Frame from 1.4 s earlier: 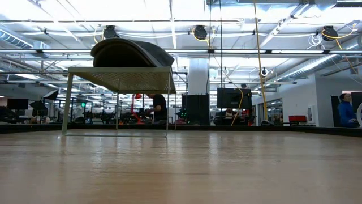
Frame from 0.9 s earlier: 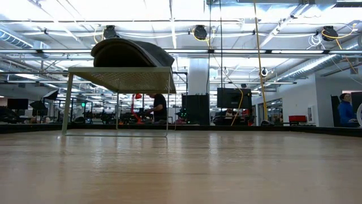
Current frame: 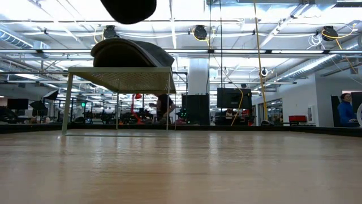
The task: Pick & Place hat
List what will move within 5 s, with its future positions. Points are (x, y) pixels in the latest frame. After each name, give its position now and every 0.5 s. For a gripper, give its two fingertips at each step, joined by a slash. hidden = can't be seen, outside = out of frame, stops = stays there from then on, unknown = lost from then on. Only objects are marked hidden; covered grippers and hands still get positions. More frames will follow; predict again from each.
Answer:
black cap: (129, 2) (131, 14) (133, 27) (135, 38) (137, 46) (142, 57) (144, 62) (143, 60) stops
robot's left gripper: outside outside (142, 8)/(142, 9) (141, 26)/(141, 27) (143, 38)/(143, 39) (143, 57)/(143, 57) (144, 64)/(144, 64) (136, 63)/(136, 64) (136, 52)/(137, 51) (134, 46)/(134, 41) (130, 24)/(130, 13)

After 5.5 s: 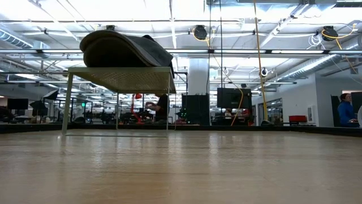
robot's left gripper: outside outside outside (91, 21)/(84, 7) (91, 40)/(85, 28) (92, 43)/(88, 32) (96, 45)/(92, 35) (96, 60)/(94, 51) stops
robot's right gripper: outside outside outside/(265, 5) (294, 4)/(283, 17) (282, 20)/(275, 29) (278, 35)/(273, 43) (280, 28)/(275, 36) (277, 57)/(275, 62) (280, 70)/(277, 74) stops

